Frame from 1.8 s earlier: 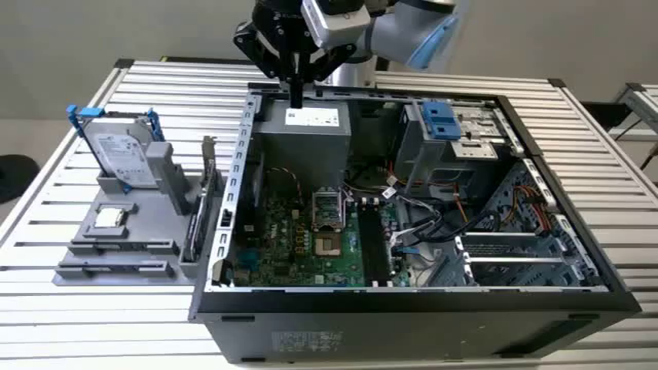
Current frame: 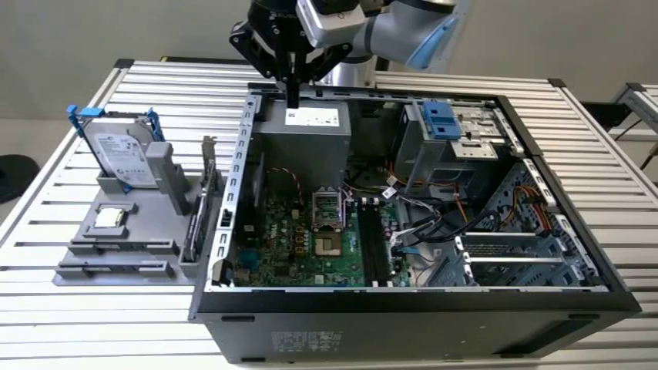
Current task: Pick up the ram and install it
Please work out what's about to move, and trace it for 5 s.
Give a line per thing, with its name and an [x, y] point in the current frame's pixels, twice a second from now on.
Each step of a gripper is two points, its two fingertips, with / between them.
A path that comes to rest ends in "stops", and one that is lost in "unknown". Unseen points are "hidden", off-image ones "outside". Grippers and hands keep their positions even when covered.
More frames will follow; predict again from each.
gripper: [295, 104]/[295, 104] [293, 104]/[293, 104] [292, 104]/[292, 104] [290, 104]/[290, 104] [288, 104]/[288, 104] [286, 104]/[286, 104] [285, 104]/[285, 104] [283, 104]/[283, 104] stops

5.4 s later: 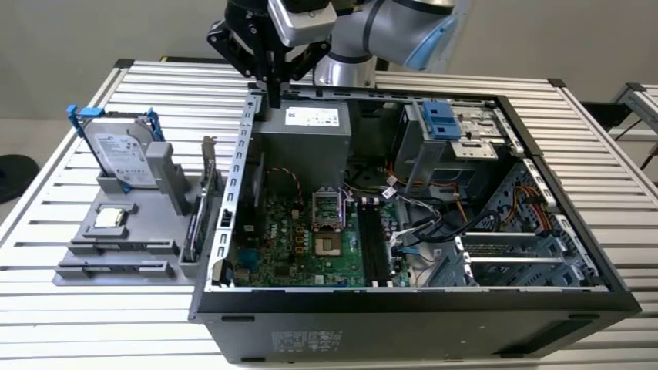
gripper: [277, 103]/[277, 103] [275, 103]/[275, 103] [272, 103]/[272, 103] [268, 103]/[268, 103] [262, 103]/[262, 103] [256, 103]/[256, 103] [250, 103]/[250, 103] [244, 103]/[244, 103] [239, 103]/[239, 103] [234, 103]/[234, 103] [230, 103]/[230, 103]

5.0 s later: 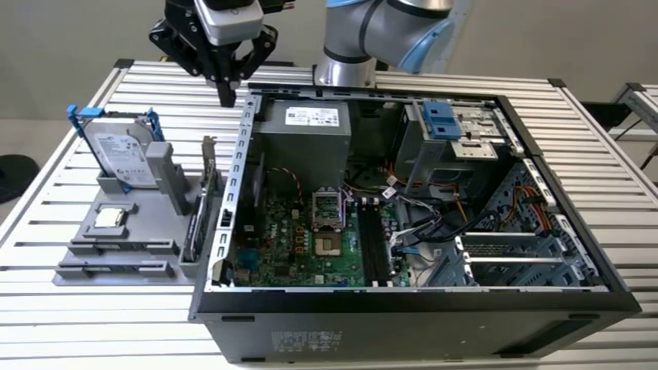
gripper: [230, 103]/[230, 103] [226, 103]/[226, 103] [223, 102]/[223, 102] [221, 102]/[221, 102] [219, 102]/[219, 102] [216, 102]/[216, 102] [214, 102]/[214, 102] [212, 102]/[212, 102] [210, 102]/[210, 102] stops

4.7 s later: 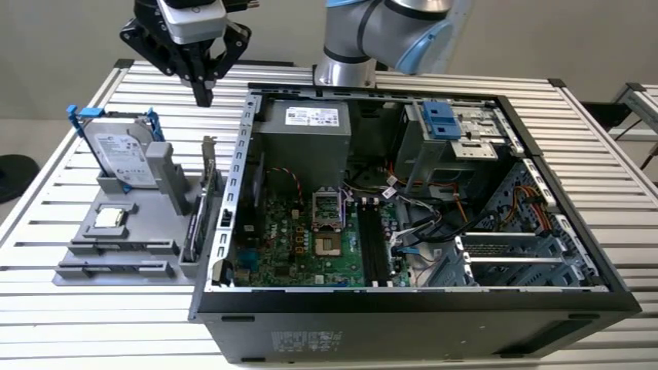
gripper: [207, 102]/[207, 102] [205, 102]/[205, 102] [202, 102]/[202, 102] [200, 102]/[200, 102] [197, 102]/[197, 102] [195, 102]/[195, 102] [192, 102]/[192, 102] [187, 102]/[187, 102] [183, 102]/[183, 102] [178, 102]/[178, 102] [174, 102]/[174, 102]

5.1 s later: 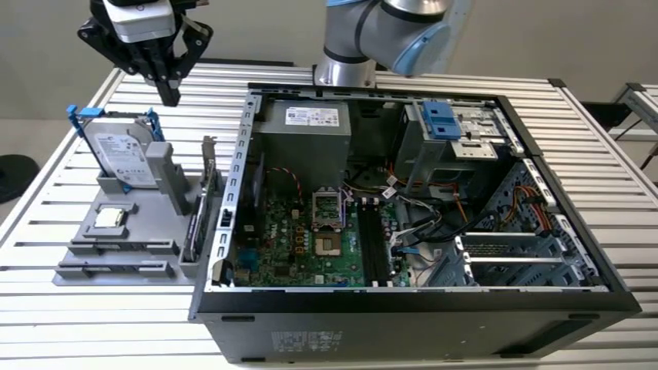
gripper: [173, 102]/[173, 102] [170, 101]/[170, 101] [166, 101]/[166, 101] [163, 101]/[163, 101] [160, 101]/[160, 101] [156, 101]/[156, 101] [153, 101]/[153, 101] [150, 101]/[150, 101] [147, 101]/[147, 101] [143, 101]/[143, 101] [140, 101]/[140, 101]

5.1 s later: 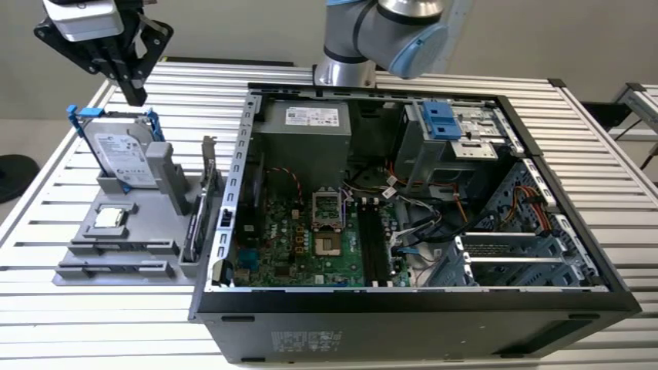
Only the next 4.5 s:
gripper: [139, 101]/[139, 101] [137, 101]/[137, 101] [135, 101]/[135, 101] [130, 101]/[130, 101] [125, 102]/[125, 102] [117, 102]/[117, 102] [110, 102]/[110, 102] [104, 102]/[104, 102] [99, 101]/[99, 101] [94, 101]/[94, 101]

